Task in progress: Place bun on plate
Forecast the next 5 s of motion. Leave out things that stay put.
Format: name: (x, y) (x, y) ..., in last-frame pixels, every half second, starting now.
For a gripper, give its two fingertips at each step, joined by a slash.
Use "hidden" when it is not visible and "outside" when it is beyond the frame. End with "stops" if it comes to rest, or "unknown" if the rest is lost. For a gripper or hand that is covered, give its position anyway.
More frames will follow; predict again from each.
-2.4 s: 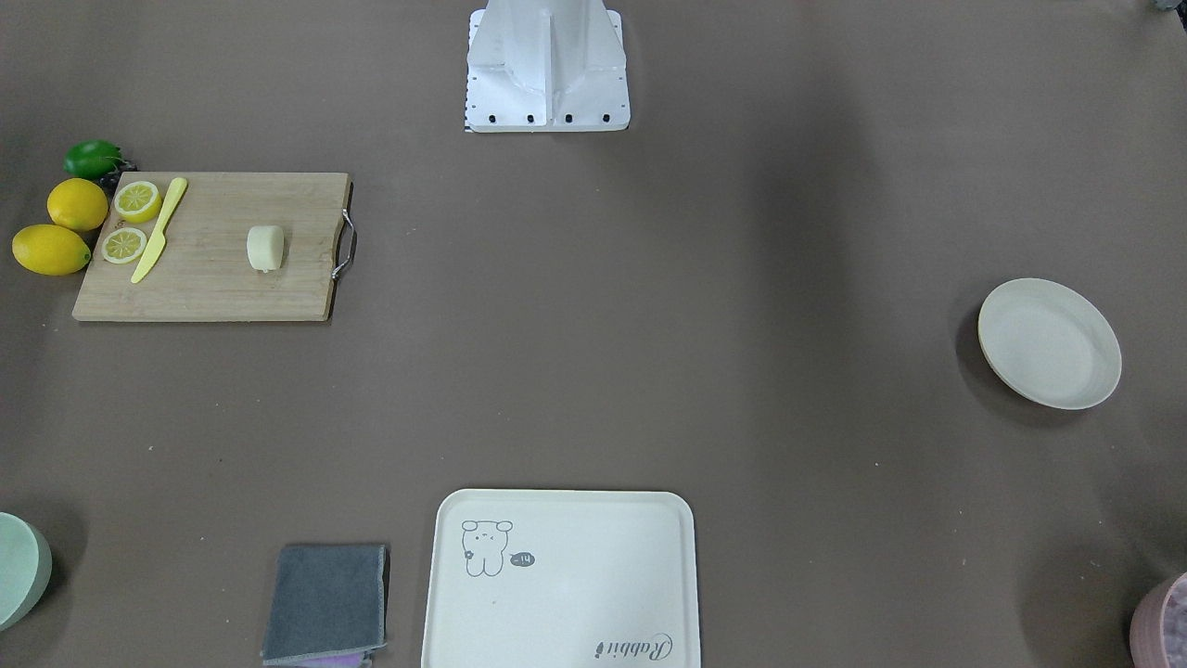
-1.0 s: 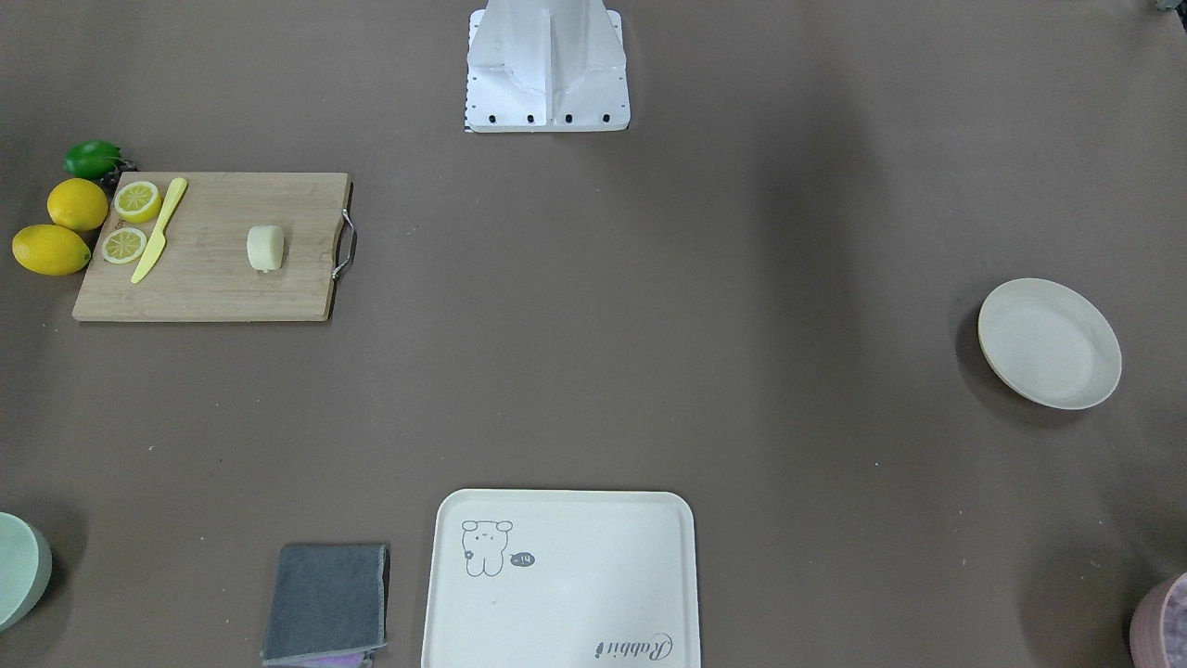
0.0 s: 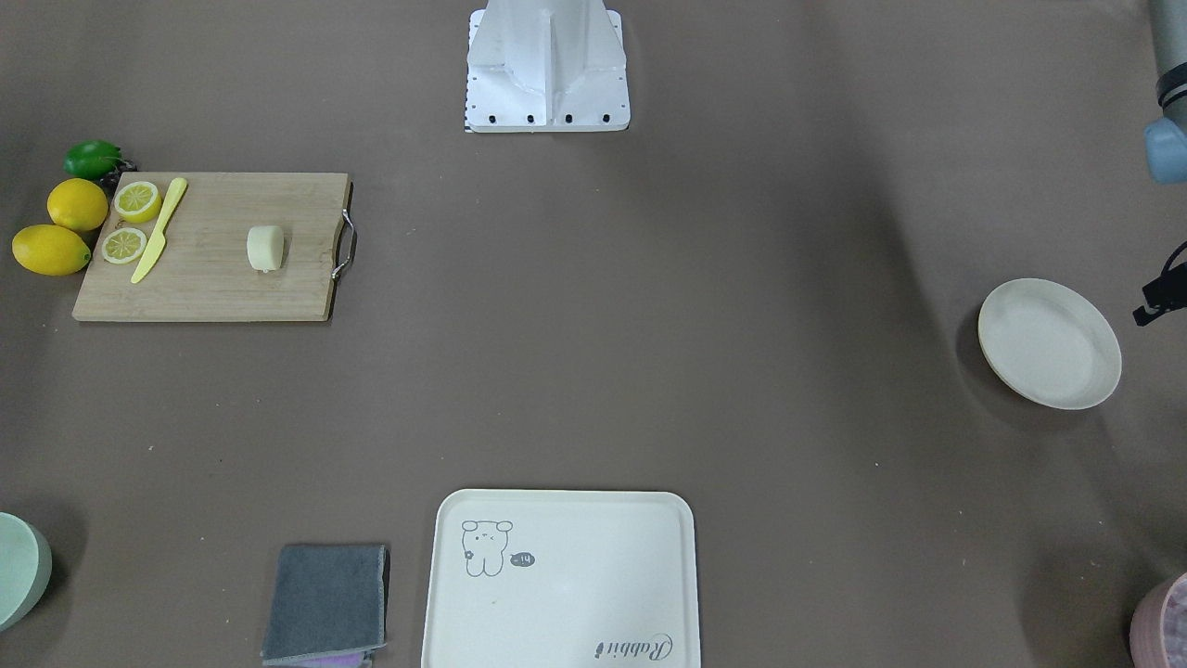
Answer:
round cream plate: (1050, 343) (1050, 343) (1050, 343) (1051, 343) (1052, 343) (1036, 344) (950, 342) (745, 325) (610, 305) (541, 280) (531, 277)
robot's left gripper: outside/(1138, 321) (1154, 359)/(1091, 357) (1141, 360)/(1088, 358) (1135, 357)/(1093, 356) (1129, 350)/(1098, 350) (1107, 345)/(1103, 345) (1030, 333)/(1027, 333) (815, 314)/(813, 314) (635, 277)/(632, 277) (598, 261)/(596, 261) (600, 263)/(597, 263)
robot's right gripper: outside outside outside outside outside outside outside (54, 245)/outside (184, 243)/(112, 255) (251, 245)/(184, 251) (283, 251)/(219, 255)

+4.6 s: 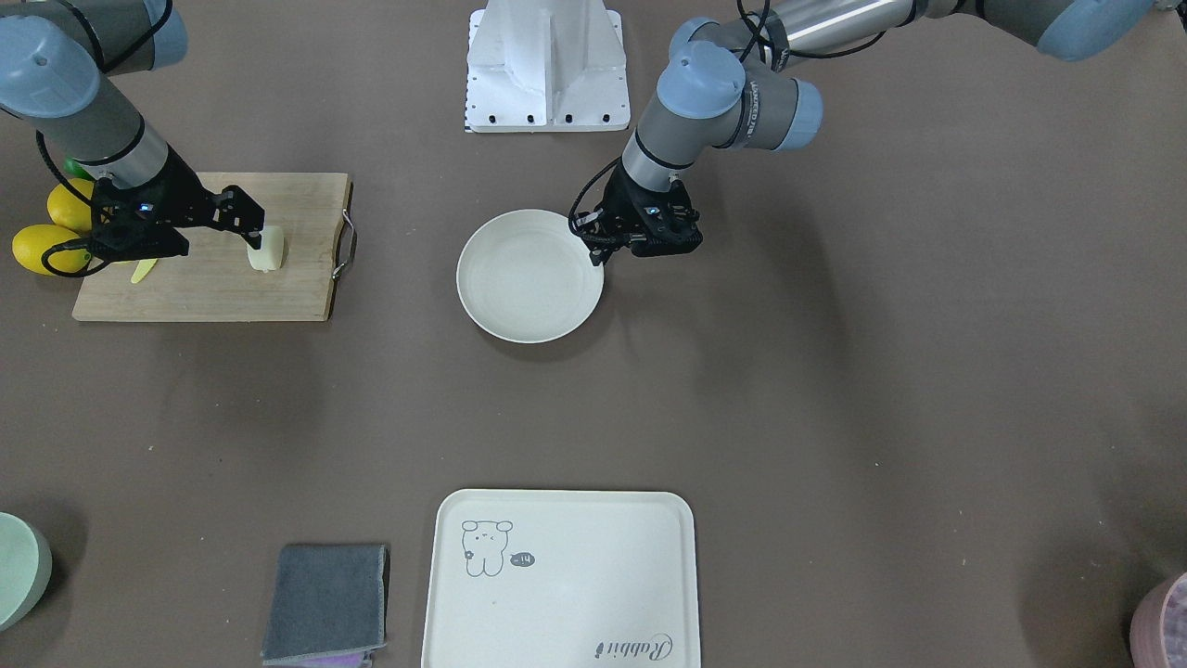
small white bun: (265, 247) (265, 247) (277, 249) (311, 256) (345, 262) (422, 268) (533, 272) (545, 276) stops
robot's left gripper: (598, 261)/(595, 261) (600, 263)/(597, 264) (600, 263)/(596, 263) (620, 258)/(578, 262) (659, 254)/(616, 259) (815, 247)/(771, 250) (941, 243)/(889, 243) (961, 240)/(906, 240) (965, 239)/(910, 240) (968, 238)/(912, 238) (982, 242)/(926, 244)
robot's right gripper: (257, 246)/(190, 251) (286, 251)/(221, 255) (291, 251)/(232, 255) (277, 256)/(261, 257) (324, 261)/(315, 262) (451, 282)/(440, 284) (544, 292)/(531, 293) (558, 290)/(538, 292) (563, 288)/(523, 290) (569, 283)/(513, 288) (563, 279)/(497, 286)

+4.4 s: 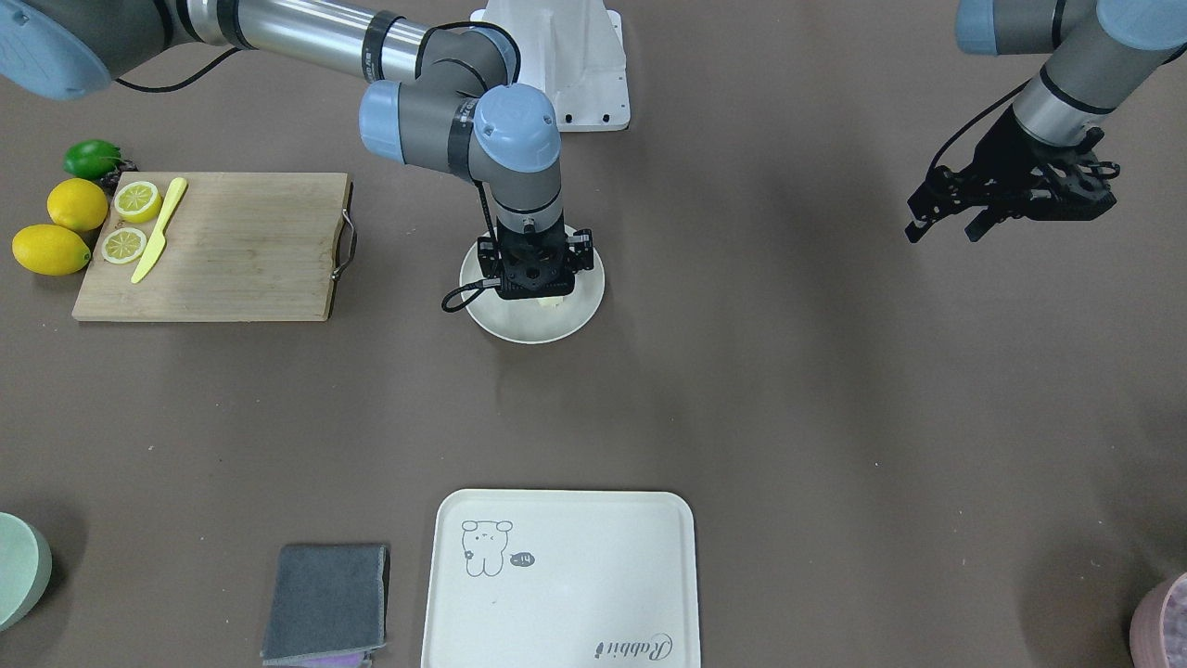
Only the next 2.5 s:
robot's left gripper: (967, 238)/(911, 238) (976, 242)/(920, 243) (1061, 229)/(1003, 225) (1164, 209)/(1099, 199) outside/(1126, 178) outside/(1143, 179)
robot's right gripper: (568, 284)/(515, 289) (566, 279)/(501, 286) (470, 279)/(397, 289) (224, 308)/(142, 326) (3, 297)/outside outside

